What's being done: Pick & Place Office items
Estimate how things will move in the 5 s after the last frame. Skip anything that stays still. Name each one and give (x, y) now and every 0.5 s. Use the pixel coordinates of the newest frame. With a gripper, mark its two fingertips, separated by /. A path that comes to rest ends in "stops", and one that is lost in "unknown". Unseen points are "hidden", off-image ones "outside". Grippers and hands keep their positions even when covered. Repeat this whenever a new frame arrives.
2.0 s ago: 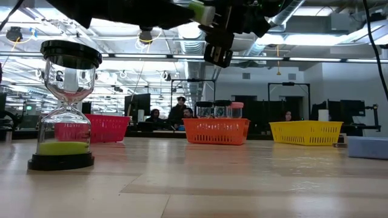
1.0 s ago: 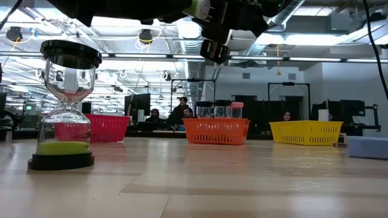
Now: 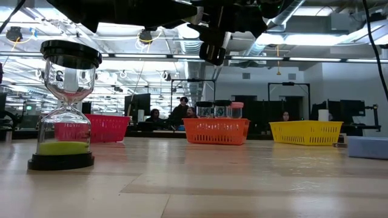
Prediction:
green highlighter with clear cap: (190, 14) (189, 13) (170, 19) (155, 15) (129, 41) (104, 78) (85, 109) (86, 113) hidden hidden hidden
robot's left gripper: (201, 13)/(197, 11) (200, 13)/(196, 10) (185, 17)/(181, 14) (168, 25)/(164, 23) (141, 42)/(140, 41) (106, 90)/(108, 91) (88, 113)/(88, 113) (88, 113)/(88, 113) (118, 81)/(117, 76) (126, 16)/outside (125, 34)/outside
robot's right gripper: (193, 3)/(189, 24) (195, 1)/(191, 22) (199, 1)/(195, 21) (185, 24)/(184, 40) (204, 77)/(206, 85) (271, 76)/(274, 75) (313, 89)/(317, 89) (338, 114)/(341, 113) (328, 111)/(325, 112) (323, 88)/(316, 94) (303, 76)/(297, 84)

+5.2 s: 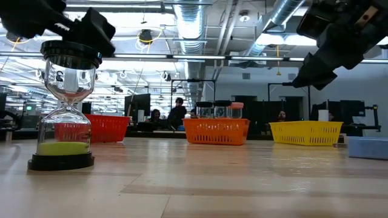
hourglass with yellow-green sand: (67, 105) (67, 105) (68, 106) (100, 93) (172, 59) (205, 60) (211, 84) (207, 79) (207, 95) (208, 104) (208, 112)
robot's left gripper: (114, 50)/(55, 16) (115, 69)/(58, 45) (108, 79)/(60, 60) (125, 78)/(97, 63) (195, 54)/(195, 46) (205, 44)/(208, 38) (209, 75)/(213, 71) (207, 69)/(211, 65) (205, 81)/(210, 77) (201, 90)/(205, 87) (200, 93)/(203, 87)
robot's right gripper: (299, 77)/(294, 85) (296, 74)/(291, 82) (297, 74)/(291, 82) (297, 74)/(291, 82) (290, 79)/(286, 86) (285, 86)/(282, 91) (280, 89)/(278, 94) (282, 91)/(280, 96) stops

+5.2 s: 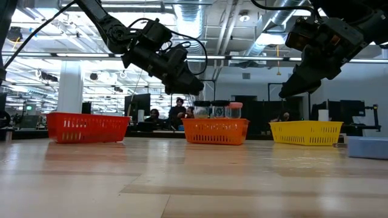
robot's left gripper: (200, 93)/(203, 87) (200, 93)/(203, 87) (201, 72)/(203, 65) (183, 19)/(182, 8) (172, 26)/(169, 14) (173, 24)/(169, 12) (173, 20)/(170, 8) stops
robot's right gripper: (282, 91)/(280, 96) (282, 91)/(280, 96) (280, 91)/(278, 96) (271, 77)/(268, 84) (329, 73)/(324, 88) outside outside/(384, 133) outside/(371, 129) (379, 131)/(362, 129) (374, 130)/(358, 128) outside/(383, 114)

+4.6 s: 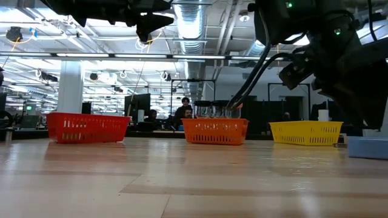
grey-blue rectangular box: (370, 148) (370, 148) (370, 148) (371, 146) (373, 145) (374, 147) (375, 148) (380, 147) (376, 144) (325, 118) (276, 94)
robot's left gripper: (173, 20)/(170, 7) (173, 20)/(170, 7) (173, 20)/(170, 7) (173, 19)/(170, 6) (173, 20)/(169, 7) (173, 20)/(169, 8) (173, 20)/(169, 8) (173, 21)/(169, 8) (173, 22)/(169, 9) (176, 24)/(170, 5) (180, 41)/(179, 24)
robot's right gripper: (376, 130)/(360, 127) outside/(380, 107) outside outside/(378, 136) (386, 148)/(372, 144) outside/(378, 161) (356, 139)/(346, 140) (381, 160)/(366, 156) (378, 160)/(365, 156) (323, 142)/(316, 140) (244, 57)/(240, 57)

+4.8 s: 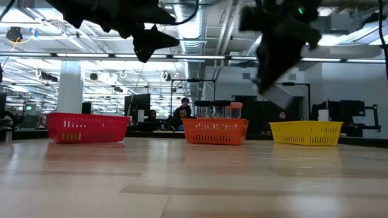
grey-blue rectangular box: (276, 94) hidden hidden (206, 1) (202, 2) (200, 3) (199, 5) (200, 5) (200, 5) (196, 10) (186, 14)
robot's left gripper: (179, 41)/(175, 22) (175, 10)/outside (200, 3)/outside (201, 2)/outside (200, 3)/outside (200, 4)/outside (199, 7)/(206, 3) (199, 8)/(206, 3) (198, 8)/(205, 4) (196, 13)/(202, 10) (188, 24)/(195, 22)
robot's right gripper: (261, 96)/(257, 95) (241, 1)/(240, 6) outside outside outside outside outside outside outside outside outside

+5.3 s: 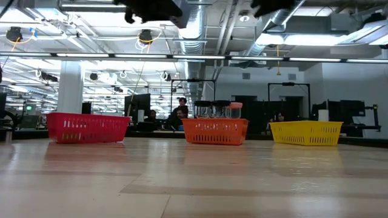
grey-blue rectangular box: (177, 13) (149, 36) (113, 76) (90, 102) (86, 113) stops
robot's left gripper: (176, 17)/(183, 14) (143, 36)/(148, 32) (93, 87)/(98, 83) (84, 100)/(89, 98) (78, 105)/(85, 102) (86, 103)/(92, 98) (89, 101)/(93, 99) (92, 91)/(95, 88) (100, 43)/(100, 43) (92, 16)/(92, 16) (100, 31)/(100, 30)
robot's right gripper: (250, 5)/(253, 14) (262, 46)/(265, 53) (256, 53)/(260, 61) (258, 62)/(262, 68) (256, 65)/(261, 70) (256, 65)/(262, 70) (257, 66)/(262, 71) (260, 55)/(265, 61) (287, 29)/(283, 38) (307, 25)/(297, 33) (318, 33)/(306, 42)

